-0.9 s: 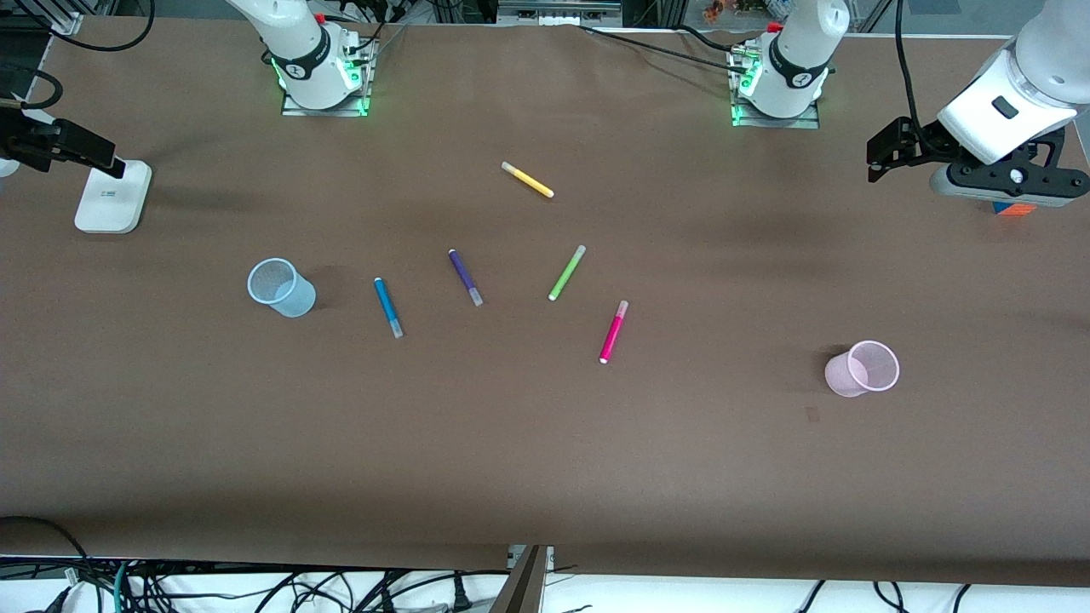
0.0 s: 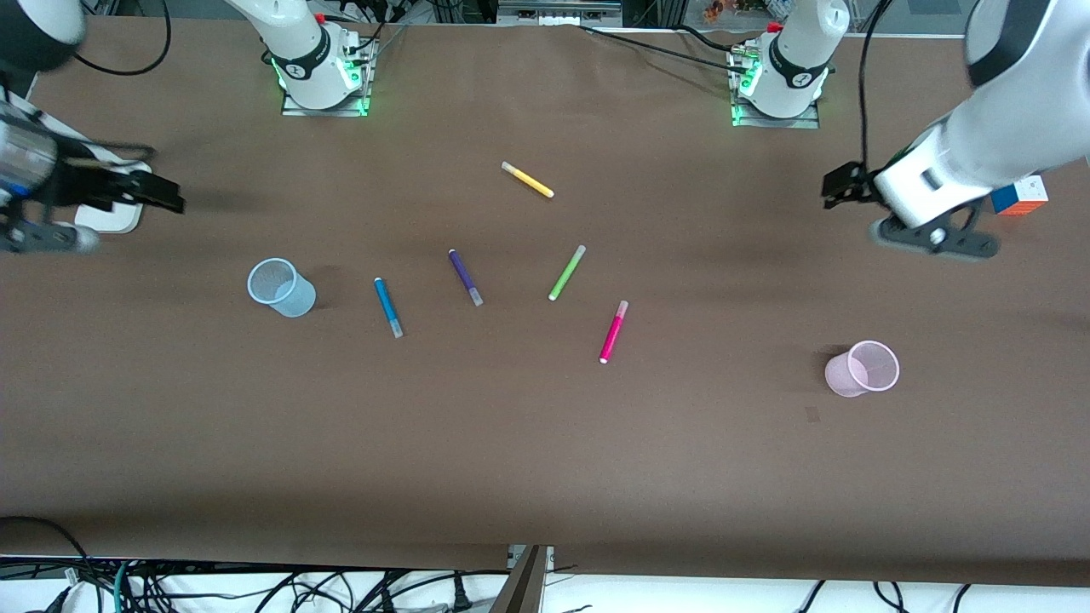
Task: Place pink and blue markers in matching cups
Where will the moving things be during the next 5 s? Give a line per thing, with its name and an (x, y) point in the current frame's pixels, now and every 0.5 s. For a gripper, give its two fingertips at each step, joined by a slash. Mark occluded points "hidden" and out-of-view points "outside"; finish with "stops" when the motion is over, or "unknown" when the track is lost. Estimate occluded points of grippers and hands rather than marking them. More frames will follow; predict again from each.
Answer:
blue marker: (388, 306) (388, 306) (388, 306) (388, 306) (388, 306) (388, 306) (381, 301) hidden hidden (281, 272) (283, 288)
pink marker: (613, 332) (613, 332) (613, 332) (613, 332) (620, 334) (677, 329) (791, 334) (872, 343) (877, 354) (871, 365) (867, 363)
robot's left gripper: (827, 203)/(889, 214) (715, 273)/(767, 288) (615, 311)/(661, 320) (601, 311)/(642, 321) (611, 313)/(625, 316) (674, 304)/(683, 307) (803, 301)/(812, 306) (898, 318)/(906, 325) (916, 318)/(923, 326) (899, 314)/(928, 343) (874, 298)/(931, 330)
robot's right gripper: (114, 206)/(178, 207) (264, 281)/(319, 272) (331, 318)/(378, 307) (362, 328)/(406, 317) (369, 335)/(411, 325) (384, 334)/(400, 330) (385, 333)/(393, 330) (333, 302)/(340, 295) (304, 286)/(307, 278) (295, 273)/(295, 264) (274, 289)/(280, 256)

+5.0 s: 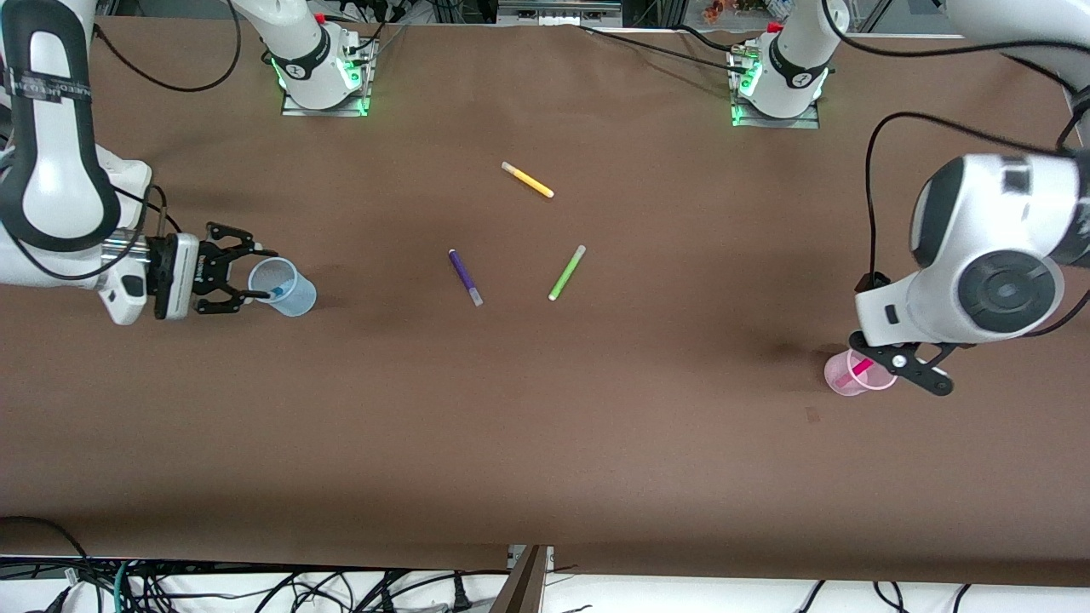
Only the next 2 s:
robot's left gripper: (873, 297)/(931, 327) (889, 253)/(957, 271) (901, 249)/(967, 246) (883, 234)/(948, 232) (885, 232)/(951, 234)
robot's right gripper: (269, 292)/(276, 256) (213, 290)/(251, 255) (220, 259)/(276, 250) (94, 191)/(166, 188) (63, 165)/(134, 166)

